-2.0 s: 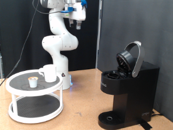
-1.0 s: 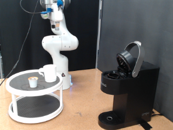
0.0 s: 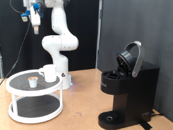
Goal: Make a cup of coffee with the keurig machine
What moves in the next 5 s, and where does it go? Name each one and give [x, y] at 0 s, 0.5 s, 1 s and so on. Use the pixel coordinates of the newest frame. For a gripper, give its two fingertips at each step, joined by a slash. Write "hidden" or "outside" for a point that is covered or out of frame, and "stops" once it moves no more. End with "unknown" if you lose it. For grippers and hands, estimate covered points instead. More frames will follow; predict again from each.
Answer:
white coffee pod with orange rim: [33, 82] [33, 82] [33, 82] [33, 82] [33, 82] [33, 82] [33, 81] [33, 79] [32, 77] [33, 71] [41, 64]
gripper: [35, 31]/[36, 34] [35, 42]/[36, 44] [35, 56]/[36, 60] [33, 65]/[34, 68] [31, 71]/[32, 75] [32, 75]/[32, 80] [33, 77]/[34, 81] [34, 78]/[34, 81] [33, 75]/[34, 78] [31, 66]/[32, 68] [40, 62]/[40, 63]

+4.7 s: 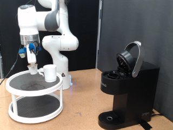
white coffee pod with orange rim: [33, 69] [47, 61] [57, 56] [73, 48] [81, 44] [95, 45] [107, 47] [108, 50] [108, 63] [111, 70] [112, 72]
gripper: [33, 66]/[33, 68] [47, 58]/[46, 59] [56, 53]/[55, 55] [71, 46]/[72, 46] [78, 43]/[79, 44] [92, 43]/[94, 44] [104, 45]/[107, 46] [105, 48]/[108, 49] [106, 60]/[109, 62] [108, 68]/[111, 70] [110, 70]/[113, 72]

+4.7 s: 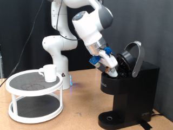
white coffee pod with orange rim: [112, 72] [112, 72] [112, 73] [113, 73] [113, 74] [113, 75] stops
gripper: [109, 69]/[112, 71] [110, 71]/[113, 73] [109, 69]/[116, 73] [107, 66]/[113, 69] [107, 67]/[114, 72] [109, 66]/[116, 70] [106, 61]/[112, 64] [106, 52]/[111, 55] [103, 37]/[108, 37] [107, 34]/[112, 33] [116, 31]/[125, 30]

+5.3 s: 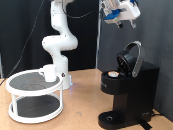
black Keurig lid with silver handle: [130, 59] [130, 59] [130, 59] [130, 59] [130, 59] [130, 59] [130, 59] [128, 59] [125, 60] [122, 63] [119, 68]
gripper: [122, 28]/[132, 28] [126, 28]/[136, 29] [135, 30]/[145, 32] [138, 35]/[149, 37] [140, 36]/[148, 38] [142, 38]/[142, 38] [139, 41]/[139, 41] [136, 42]/[136, 42] [128, 41]/[128, 41] [117, 48]/[117, 48] [109, 57]/[109, 57]

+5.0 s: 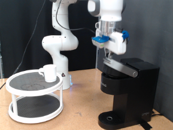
black Keurig lid with silver handle: [119, 68] [118, 70] stops
gripper: [109, 57]/[109, 57] [105, 66]/[105, 66] [104, 69]/[104, 69] [104, 69]/[104, 69] [106, 67]/[106, 67] [108, 62]/[108, 62] [104, 60]/[104, 60] [97, 54]/[97, 54] [95, 55]/[95, 55] [84, 53]/[84, 53] [76, 51]/[76, 51]

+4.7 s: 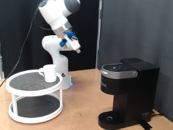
gripper: [79, 52]/[79, 52] [74, 51]/[74, 51] [62, 47]/[62, 47] [52, 44]/[52, 44] [47, 44]/[47, 44] [41, 46]/[41, 46] [38, 51]/[38, 51] [39, 58]/[37, 62] [42, 66]/[41, 70] [44, 68]/[43, 72] [43, 69]/[43, 71]

